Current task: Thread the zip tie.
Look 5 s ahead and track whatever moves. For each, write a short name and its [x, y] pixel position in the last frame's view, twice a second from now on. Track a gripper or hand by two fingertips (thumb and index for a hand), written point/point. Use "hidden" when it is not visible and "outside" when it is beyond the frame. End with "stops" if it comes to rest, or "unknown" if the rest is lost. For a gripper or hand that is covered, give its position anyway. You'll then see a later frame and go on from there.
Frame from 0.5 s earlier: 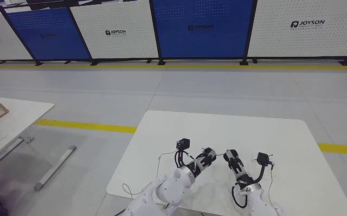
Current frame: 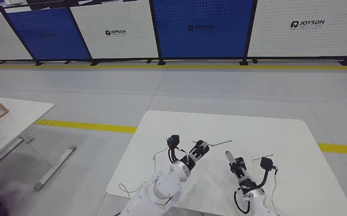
black zip tie: [202, 144] [203, 144] [205, 144] [208, 147] [211, 149] [213, 152] [213, 152] stops
black zip tie: [221, 144] [222, 143] [223, 143] [226, 146] [229, 148] [232, 152] [232, 153] [232, 154] [231, 154] stops
robot's left gripper: [206, 142]/[207, 141] [207, 142]/[207, 142] [208, 143]/[209, 142] [213, 146]/[213, 146] [215, 148]/[215, 147] [217, 151]/[217, 151] stops
robot's right gripper: [226, 152]/[234, 158] [226, 153]/[237, 160] [218, 160]/[239, 161] [213, 162]/[237, 160] [214, 160]/[230, 157] [218, 158]/[223, 156] [216, 159]/[226, 156] [216, 159]/[225, 156] [217, 158]/[224, 156] [221, 157]/[221, 157] [220, 157]/[220, 157]

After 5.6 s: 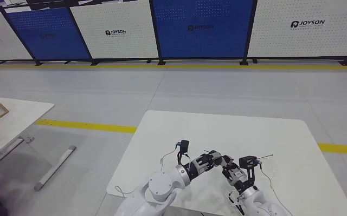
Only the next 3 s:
black zip tie: [216, 154] [216, 156] [215, 156] [211, 152] [204, 143] [198, 141] [194, 141]
black zip tie: [227, 159] hidden hidden hidden [212, 148] [207, 148] [202, 148]
robot's left gripper: [221, 153]/[221, 153] [220, 154]/[220, 154] [220, 156]/[220, 156] [220, 156]/[220, 156] [209, 141]/[209, 141] [195, 140]/[195, 140] [193, 139]/[193, 139]
robot's right gripper: [220, 157]/[220, 157] [220, 157]/[220, 157] [219, 157]/[219, 157] [219, 157]/[219, 157] [220, 157]/[233, 154] [249, 163]/[265, 161] [255, 160]/[269, 161]

